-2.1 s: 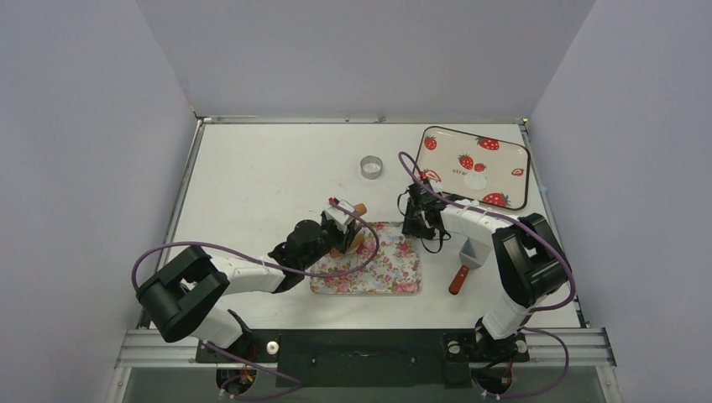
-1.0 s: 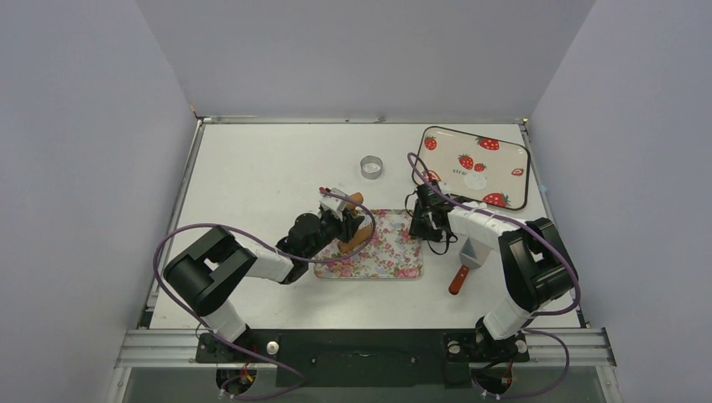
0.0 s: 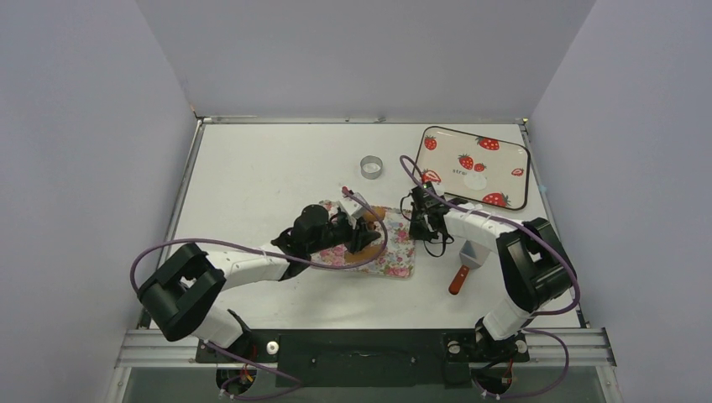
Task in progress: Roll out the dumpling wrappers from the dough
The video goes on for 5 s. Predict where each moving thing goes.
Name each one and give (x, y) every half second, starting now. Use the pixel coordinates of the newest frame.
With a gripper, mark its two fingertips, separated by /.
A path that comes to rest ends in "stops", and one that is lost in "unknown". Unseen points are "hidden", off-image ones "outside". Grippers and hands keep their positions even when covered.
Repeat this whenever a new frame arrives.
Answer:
wooden rolling pin: (367, 237) (348, 193) (344, 206) (339, 206) (334, 206) (333, 207) (348, 216) (359, 228) (366, 239) (369, 218) (349, 198)
left gripper: (363, 232)/(370, 239) (343, 192)/(353, 199) (338, 205)/(350, 208) (334, 205)/(345, 208) (329, 205)/(340, 208) (327, 207)/(338, 210) (341, 217)/(351, 222) (354, 225)/(364, 232) (361, 232)/(370, 240) (363, 213)/(372, 220) (343, 195)/(354, 200)

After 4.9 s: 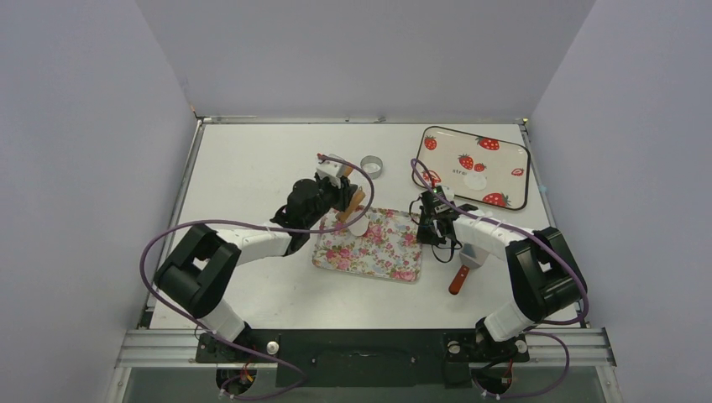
floral tray: (369, 243) (369, 242) (368, 242) (370, 242) (370, 242) (370, 242) (369, 245) (363, 259) (357, 274) (355, 275) (350, 246)
wooden rolling pin: (349, 197) (346, 207) (341, 210) (349, 217) (370, 233) (367, 219) (362, 205) (345, 202) (328, 198) (297, 211) (306, 199)
white dough piece: (358, 225) (357, 223) (353, 220) (356, 222) hidden hidden hidden hidden (348, 252) (348, 253) (356, 225)
left gripper: (344, 194)/(355, 199) (340, 204)/(352, 208) (333, 208)/(345, 210) (342, 214)/(353, 218) (363, 227)/(374, 233) (361, 212)/(373, 217) (357, 199)/(369, 203) (339, 196)/(351, 199) (321, 193)/(334, 195) (288, 205)/(300, 204) (299, 197)/(311, 198)
right gripper: (419, 239)/(428, 242) (419, 239)/(428, 241) (418, 238)/(427, 240) (419, 238)/(427, 240) (420, 239)/(428, 241) (421, 241)/(429, 244) (419, 242)/(428, 244) (405, 234)/(420, 235) (392, 227)/(413, 225) (387, 249)/(396, 245) (387, 252)/(396, 250)

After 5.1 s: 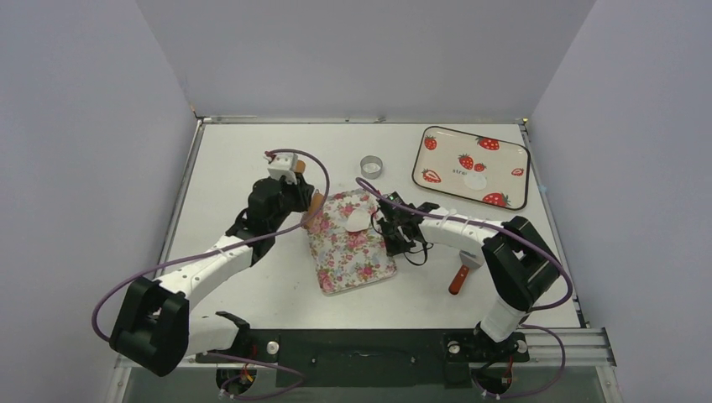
wooden rolling pin: (308, 197) (338, 206) (348, 209) (350, 209) (359, 212) (349, 204) (351, 204) (356, 206) (360, 208) (354, 207) (348, 206)
left gripper: (300, 196)/(313, 197) (332, 203)/(343, 208) (342, 206)/(353, 211) (344, 206)/(356, 212) (352, 211)/(364, 216) (343, 204)/(355, 209) (344, 204)/(356, 208) (348, 206)/(361, 210) (353, 208)/(365, 212) (346, 207)/(359, 208) (340, 207)/(353, 207)

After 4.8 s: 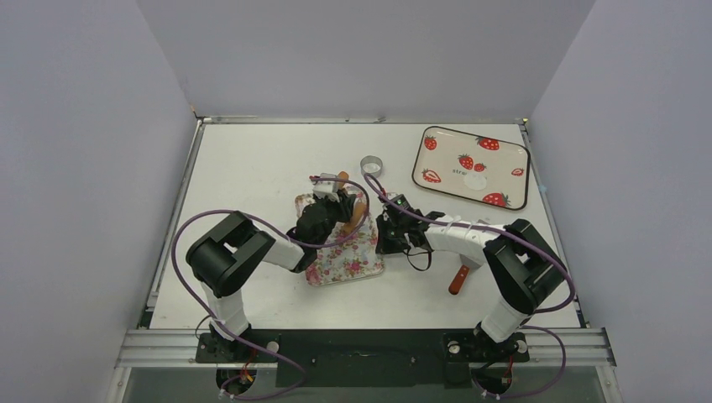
floral tray: (340, 236) (339, 237) (340, 240) (343, 243) (350, 242) (355, 239) (355, 243) stops
wooden rolling pin: (349, 206) (345, 206) (343, 207) (349, 213) (365, 229) (375, 238) (373, 229) (371, 220) (373, 216) stops
left gripper: (342, 207)/(355, 207) (337, 207)/(350, 206) (336, 209)/(348, 207) (342, 216)/(354, 219) (358, 230)/(366, 238) (367, 236)/(373, 246) (366, 227)/(373, 236) (364, 217)/(373, 225) (366, 214)/(375, 222) (364, 215)/(373, 222) (360, 214)/(370, 220)
right gripper: (377, 252)/(386, 250) (377, 250)/(386, 249) (380, 250)/(389, 249) (385, 252)/(393, 251) (390, 254)/(399, 253) (394, 254)/(403, 253) (394, 260)/(403, 260) (394, 265)/(403, 267) stops

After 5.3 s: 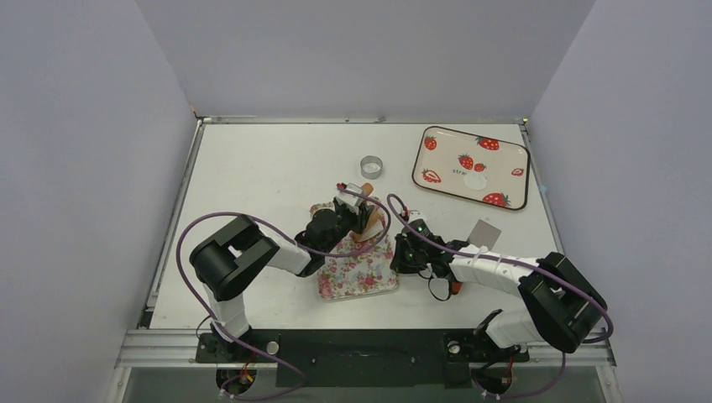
wooden rolling pin: (367, 213) (361, 211) (352, 211) (352, 214) (352, 205) (359, 211) (354, 215) (349, 215) (344, 216) (354, 205) (369, 220)
left gripper: (359, 213)/(370, 218) (353, 211)/(365, 216) (346, 212)/(358, 216) (344, 215)/(355, 222) (344, 205)/(354, 213) (352, 208)/(363, 215) (347, 215)/(358, 221) (342, 216)/(353, 223) (337, 217)/(349, 224) (347, 205)/(358, 212) (361, 218)/(371, 226)
right gripper: (392, 267)/(400, 269) (389, 266)/(398, 268) (388, 266)/(397, 268) (388, 266)/(397, 268) (388, 266)/(397, 268) (391, 268)/(403, 268) (386, 250)/(396, 250) stops

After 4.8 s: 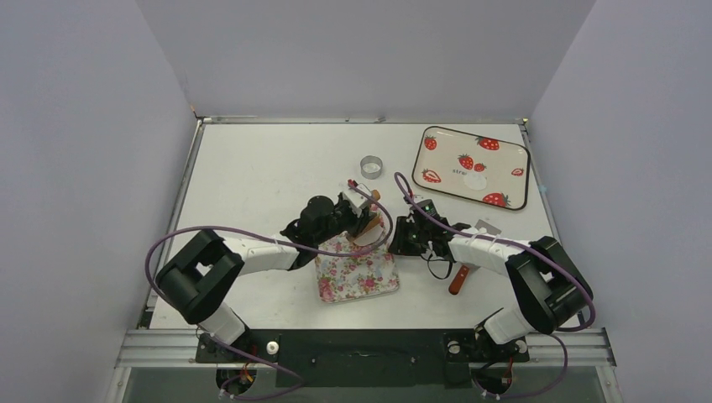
floral tray: (354, 250) (354, 250) (354, 250) (354, 251) (355, 252) (357, 257) (359, 266) stops
wooden rolling pin: (368, 217) (372, 226) (370, 228) (370, 229) (371, 231) (371, 236) (368, 237) (364, 227) (370, 230) (371, 234) (364, 243)
white dough piece: (368, 233) (368, 234) hidden hidden hidden hidden hidden (356, 242) hidden hidden hidden
left gripper: (360, 215)/(370, 223) (363, 225)/(372, 233) (363, 226)/(372, 234) (363, 227)/(372, 235) (363, 230)/(372, 238) (364, 233)/(374, 241) (362, 234)/(372, 241) (357, 226)/(367, 234) (362, 229)/(370, 237) (363, 233)/(370, 242) (358, 240)/(362, 250)

